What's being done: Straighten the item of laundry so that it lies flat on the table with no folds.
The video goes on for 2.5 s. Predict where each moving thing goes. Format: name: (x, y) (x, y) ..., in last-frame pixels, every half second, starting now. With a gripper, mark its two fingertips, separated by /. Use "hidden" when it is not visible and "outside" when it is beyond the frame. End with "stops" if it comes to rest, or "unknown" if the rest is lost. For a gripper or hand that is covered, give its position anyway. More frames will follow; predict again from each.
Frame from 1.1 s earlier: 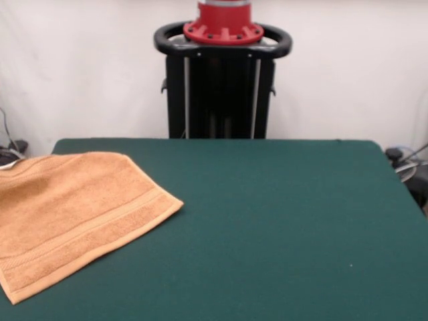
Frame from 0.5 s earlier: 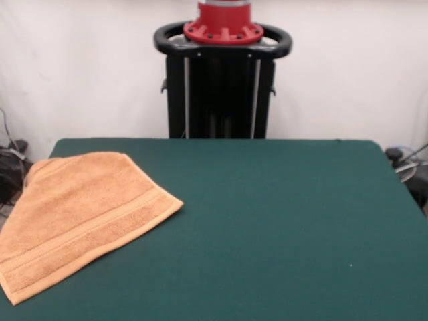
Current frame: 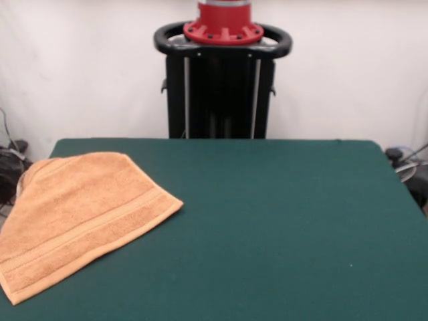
gripper: outside outside (57, 12)/(30, 17) (96, 20)/(70, 24) (115, 60)/(93, 64) (139, 96)/(120, 104)

